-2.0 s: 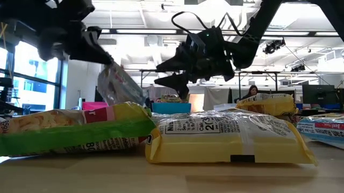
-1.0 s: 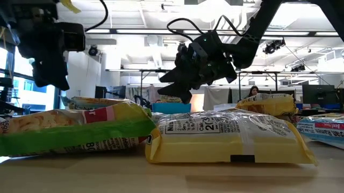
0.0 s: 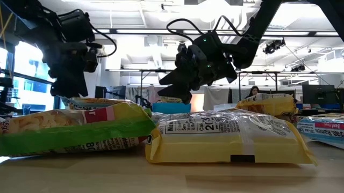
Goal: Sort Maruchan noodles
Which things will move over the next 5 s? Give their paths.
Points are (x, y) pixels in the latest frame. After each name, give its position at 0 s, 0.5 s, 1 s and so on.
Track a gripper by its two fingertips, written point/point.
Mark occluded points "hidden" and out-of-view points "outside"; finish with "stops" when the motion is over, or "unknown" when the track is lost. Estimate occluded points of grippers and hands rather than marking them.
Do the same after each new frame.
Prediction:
ramen packet with light blue edges: (99, 106) (101, 106) (112, 102) (121, 93) (129, 75) (134, 61) (138, 53) (141, 46) (143, 42) (143, 39) (141, 37)
robot's left gripper: (81, 106)/(86, 96) (87, 114)/(89, 104) (90, 109)/(89, 106) (107, 77)/(107, 77) (117, 53)/(117, 53) (120, 50)/(120, 50) (122, 40)/(122, 40) (125, 37)/(125, 37) (128, 32)/(128, 32) (128, 31)/(128, 31) (124, 33)/(125, 30)
robot's right gripper: (160, 83)/(159, 93) (160, 84)/(159, 94) (160, 84)/(159, 94) (160, 84)/(159, 94) (161, 78)/(160, 88) (168, 69)/(167, 77) (169, 48)/(168, 56) (164, 30)/(162, 44) (151, 34)/(151, 47) (148, 36)/(150, 46) (148, 34)/(149, 40)

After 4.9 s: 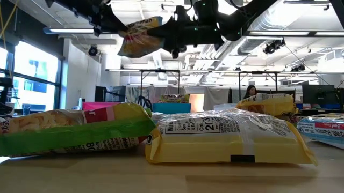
ramen packet with light blue edges: (142, 38) (140, 37) (139, 38) (140, 39) (140, 39) (136, 38) (123, 40) (118, 78) (114, 94) (114, 100) (114, 99)
robot's left gripper: (126, 32)/(127, 30) (114, 29)/(116, 23) (126, 34)/(127, 25) (141, 34)/(139, 26) (141, 39)/(141, 31) (139, 40)/(138, 37) (122, 39)/(120, 39) (118, 76)/(116, 76) (114, 91)/(113, 92) stops
robot's right gripper: (148, 33)/(148, 40) (149, 34)/(149, 38) (149, 34)/(148, 38) (149, 37)/(149, 40) (149, 37)/(149, 40) (149, 38)/(149, 42) (157, 36)/(158, 41) (169, 43)/(170, 44) (170, 45)/(170, 45) stops

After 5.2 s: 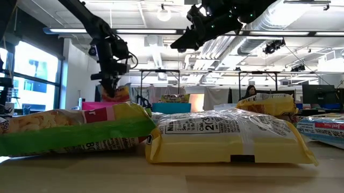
ramen packet with light blue edges: (114, 99) (114, 107) stops
robot's left gripper: (114, 95)/(113, 96) (114, 104)/(112, 104) (115, 101)/(112, 103) (115, 100)/(113, 103) (115, 93)/(112, 97) (120, 70)/(119, 72) (145, 53)/(145, 53) (146, 56)/(146, 56) (135, 66)/(135, 66) (60, 72)/(60, 68) outside
robot's right gripper: (171, 47)/(171, 47) (171, 47)/(171, 47) (171, 47)/(171, 47) (171, 47)/(171, 47) (171, 48)/(171, 48) (173, 52)/(173, 52) (179, 71)/(179, 71) (181, 62)/(181, 62) (178, 57)/(178, 57) (177, 59)/(177, 59) (183, 63)/(182, 66)

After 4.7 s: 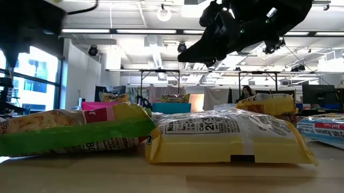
robot's left gripper: (8, 66)/(7, 58) outside outside outside outside outside outside outside outside outside outside
robot's right gripper: (179, 59)/(179, 60) (184, 64)/(183, 67) (185, 60)/(183, 64) (186, 63)/(184, 66) (186, 64)/(184, 68) (189, 69)/(187, 73) stops

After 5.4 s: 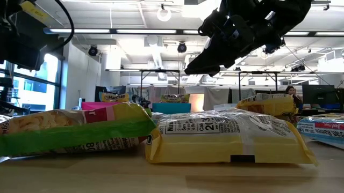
yellow ramen packet: hidden (21, 67) (103, 65) (123, 52) (127, 54) (128, 52) (134, 53) (170, 61) (220, 75) (230, 92) (231, 100)
robot's left gripper: outside (8, 50)/(8, 49) (112, 32)/(112, 32) (125, 24)/(125, 24) (129, 28)/(129, 28) (130, 25)/(130, 25) (129, 31)/(130, 27) (127, 24)/(126, 22) (135, 33)/(135, 33) (138, 39)/(138, 39) (138, 39)/(138, 39)
robot's right gripper: (189, 68)/(187, 72) (185, 57)/(184, 63) (168, 26)/(168, 47) (135, 27)/(137, 46) (130, 49)/(135, 63) (127, 42)/(129, 55) (132, 51)/(133, 56) (172, 56)/(172, 59) (221, 76)/(220, 76) (230, 92)/(229, 91) (231, 100)/(230, 99)

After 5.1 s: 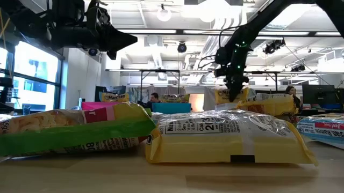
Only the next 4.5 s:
ramen packet with green edges: (175, 107) (175, 107) (175, 107) (175, 107) (175, 107) (175, 107) (175, 107) (175, 107) (172, 99) (170, 91)
robot's left gripper: (138, 39)/(138, 39) (138, 40)/(138, 40) (138, 40)/(138, 40) (138, 43)/(138, 43) (137, 44)/(137, 44) (137, 45)/(137, 45) (137, 45)/(137, 45) (137, 45)/(137, 45) (137, 45)/(137, 45) (136, 49)/(136, 49)
robot's right gripper: (231, 102)/(230, 101) (232, 106)/(230, 106) (228, 100)/(226, 98) (212, 77)/(215, 78) (186, 75)/(190, 78) (175, 89)/(182, 93) (168, 97)/(176, 101) (169, 102)/(176, 105) (171, 103)/(174, 104) (169, 83)/(170, 83)

